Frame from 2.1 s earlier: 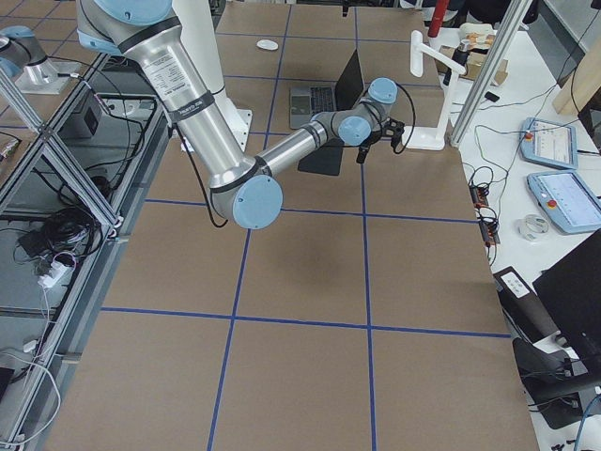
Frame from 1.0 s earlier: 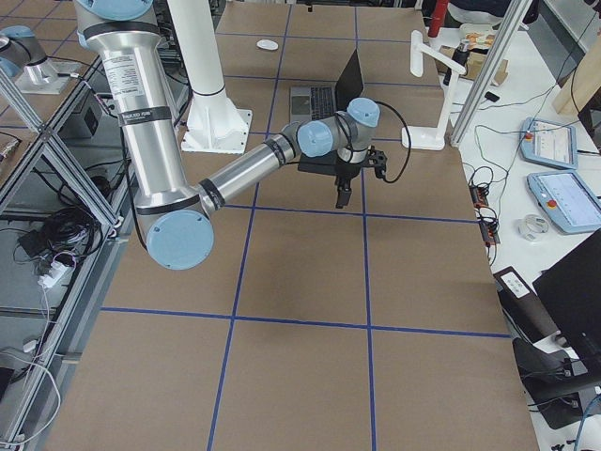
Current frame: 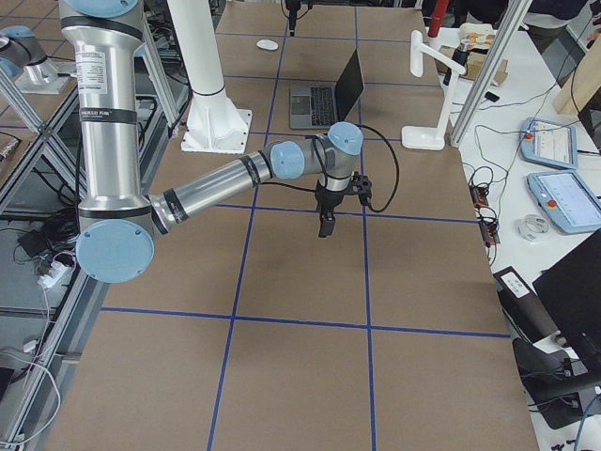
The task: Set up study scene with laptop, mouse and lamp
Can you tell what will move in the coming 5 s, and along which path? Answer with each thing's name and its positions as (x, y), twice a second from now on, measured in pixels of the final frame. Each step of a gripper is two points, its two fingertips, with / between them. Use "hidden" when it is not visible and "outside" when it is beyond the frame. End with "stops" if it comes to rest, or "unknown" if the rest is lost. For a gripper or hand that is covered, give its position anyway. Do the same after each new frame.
robot's left gripper: (294, 25)/(292, 34) (285, 29)/(283, 38) (277, 33)/(273, 42) (272, 33)/(268, 42) (271, 32)/(266, 42) (272, 35)/(267, 44) (271, 36)/(266, 45) (270, 37)/(264, 46) (268, 39)/(263, 46) stops

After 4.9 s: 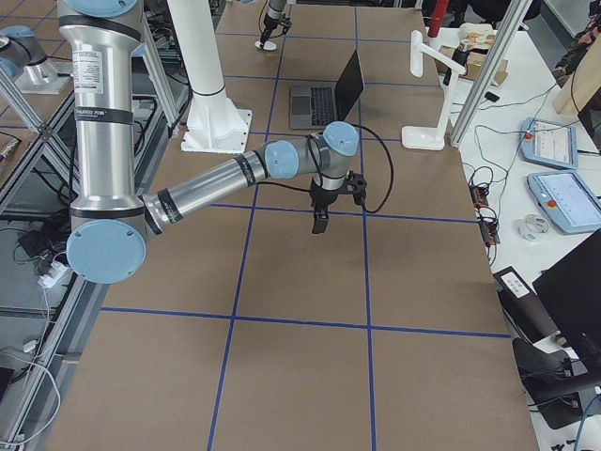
white computer mouse: (266, 45) (272, 47) (279, 49) (285, 51) (293, 55) (300, 59) (308, 64) (305, 78) (302, 93) (301, 109) (308, 123)
robot's left gripper: (265, 40)/(261, 46) (266, 44)/(262, 49) (272, 46)/(269, 51) (283, 47)/(281, 52) (293, 50)/(292, 56) (306, 49)/(305, 55) (306, 59)/(305, 65) (293, 76)/(293, 83) (293, 90)/(294, 97) (297, 105)/(299, 112) (305, 122)/(307, 130)

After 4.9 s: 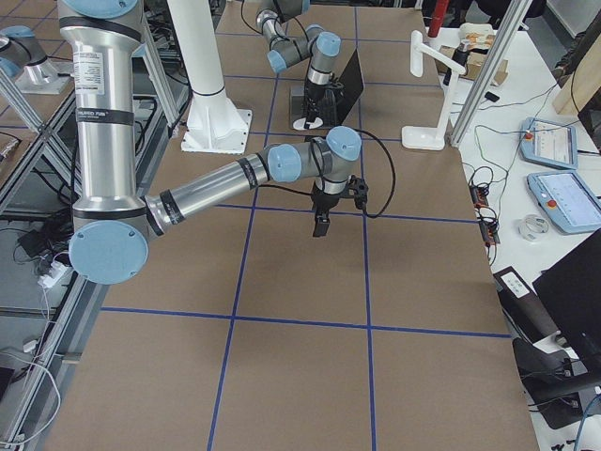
white computer mouse: (308, 123) hidden hidden hidden hidden hidden hidden hidden hidden hidden (321, 149)
robot's left gripper: (304, 119)/(306, 127) (312, 132)/(315, 141) (315, 137)/(318, 145) (317, 140)/(320, 148) (317, 141)/(320, 150) (315, 140)/(319, 152) (315, 138)/(319, 151) (310, 121)/(313, 134) (308, 87)/(309, 97) (319, 52)/(316, 62) (342, 15)/(338, 26)
robot's right gripper: (315, 211)/(316, 235) (315, 211)/(316, 235) (315, 211)/(316, 235) (316, 210)/(317, 234) (316, 210)/(317, 234) (316, 210)/(317, 234) (317, 210)/(318, 234) (323, 206)/(322, 232) (326, 210)/(324, 236) (330, 223)/(326, 251) (325, 247)/(317, 277)

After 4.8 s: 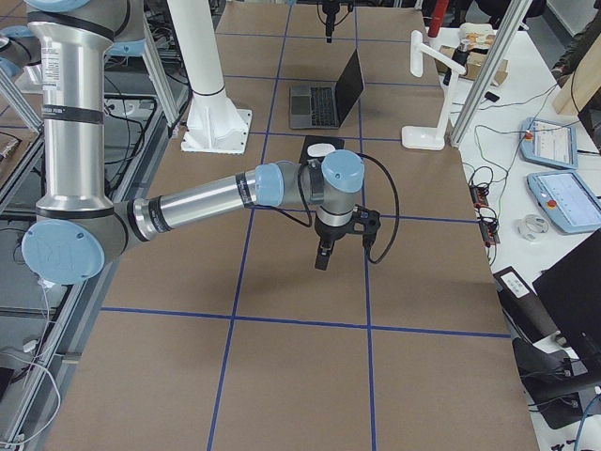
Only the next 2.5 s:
robot's left gripper: (332, 30)/(330, 41) outside/(345, 6) outside outside outside outside
robot's right gripper: (329, 238)/(322, 267) (319, 259)/(313, 290) (312, 288)/(305, 322) (311, 294)/(302, 330) (310, 295)/(301, 331) (308, 299)/(299, 335)

